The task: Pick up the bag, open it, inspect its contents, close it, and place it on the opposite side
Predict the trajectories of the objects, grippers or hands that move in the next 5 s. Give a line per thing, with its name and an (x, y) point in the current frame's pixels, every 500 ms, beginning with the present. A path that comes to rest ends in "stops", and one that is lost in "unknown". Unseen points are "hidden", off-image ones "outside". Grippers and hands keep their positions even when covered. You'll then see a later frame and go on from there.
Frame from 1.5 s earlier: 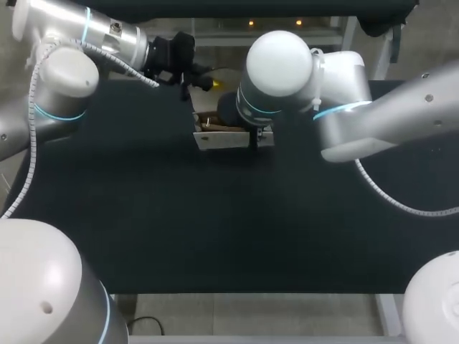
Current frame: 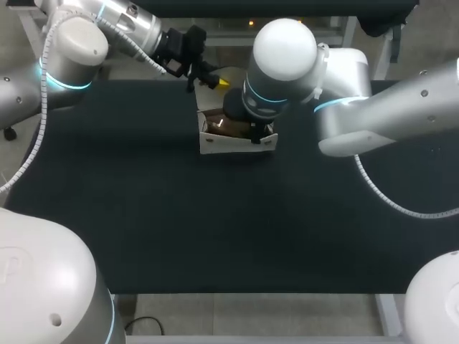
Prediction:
white handbag: (237, 123) (237, 123) (237, 123) (237, 123) (236, 123) (235, 126) (233, 131) (233, 133) (232, 134) (231, 134) (229, 138)
robot's left gripper: (225, 82) (226, 81) (226, 81) (226, 81) (225, 81) (227, 80) (225, 88) (225, 92) (227, 99) (225, 96) (224, 101)
robot's right gripper: (255, 121) (256, 120) (255, 120) (255, 119) (255, 117) (254, 104) (260, 104) (261, 127) (261, 135) (260, 136) (256, 152)

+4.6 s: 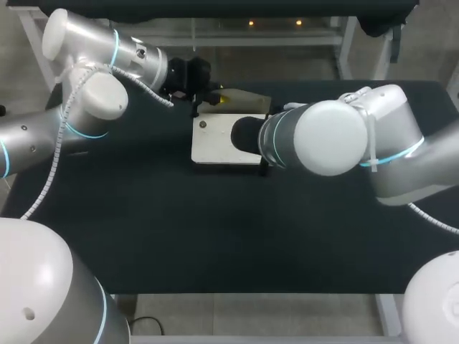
white handbag: (230, 133) (228, 140) (227, 148) (226, 155) (227, 156) stops
robot's left gripper: (225, 96) (224, 105) (223, 117) (223, 123) (224, 124) (224, 125) (224, 127) (225, 127) (224, 139) (220, 129) (220, 131)
robot's right gripper: (260, 139) (255, 154) (252, 167) (251, 174) (247, 171) stops

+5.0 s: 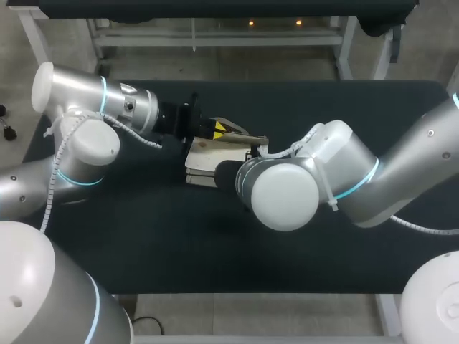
robot's left gripper: (220, 131) (219, 135) (217, 144) (217, 150) (217, 149) (216, 150) (219, 152) (218, 154) (216, 152) (212, 152) (218, 152)

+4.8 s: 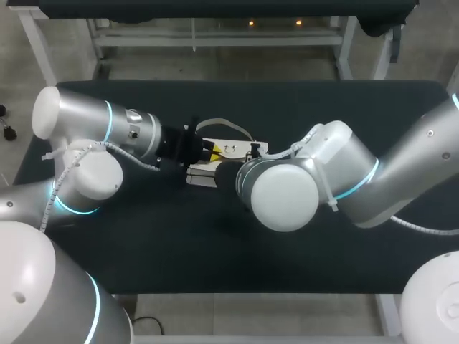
robot's left gripper: (216, 153) (214, 151) (214, 151) (215, 152) (212, 147) (199, 144) (186, 140) (186, 136) (192, 127) (186, 132) (182, 135)
robot's right gripper: (247, 172) (246, 172) (246, 172) (246, 172) (244, 172) (250, 163) (265, 144) (265, 139) (271, 129) (280, 133) (287, 135)

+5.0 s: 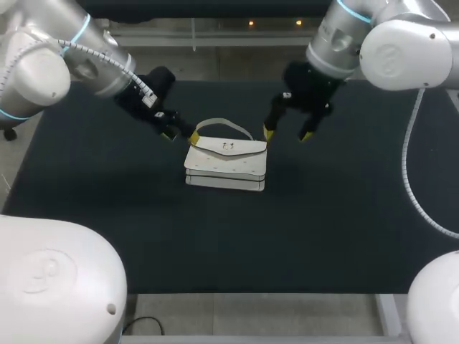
robot's left gripper: (182, 135) (180, 135) (180, 141) (187, 142) (191, 141) (193, 142) (195, 142) (195, 145) (194, 146) (192, 147) (186, 151)
robot's right gripper: (287, 135) (286, 131) (285, 145) (277, 149) (272, 149) (267, 150) (264, 152) (263, 154) (264, 153) (268, 154) (285, 154)

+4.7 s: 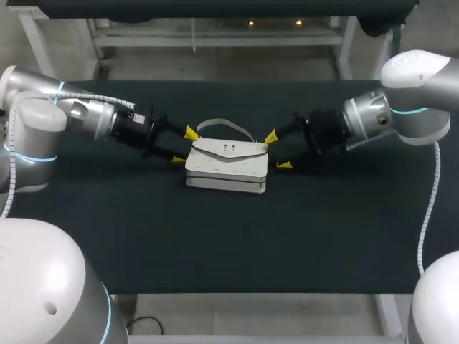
white handbag: (227, 163) (227, 163) (227, 163) (225, 163) (216, 159) (195, 151) (174, 143) (159, 137) (147, 132) (134, 127) (119, 122)
robot's left gripper: (187, 147) (188, 153) (190, 153) (187, 155) (184, 152) (156, 140) (137, 132) (130, 133) (110, 126) (97, 121) (80, 118)
robot's right gripper: (276, 154) (289, 153) (293, 153) (298, 151) (303, 147) (348, 129) (369, 122) (371, 122) (394, 118) (400, 117) (400, 114)

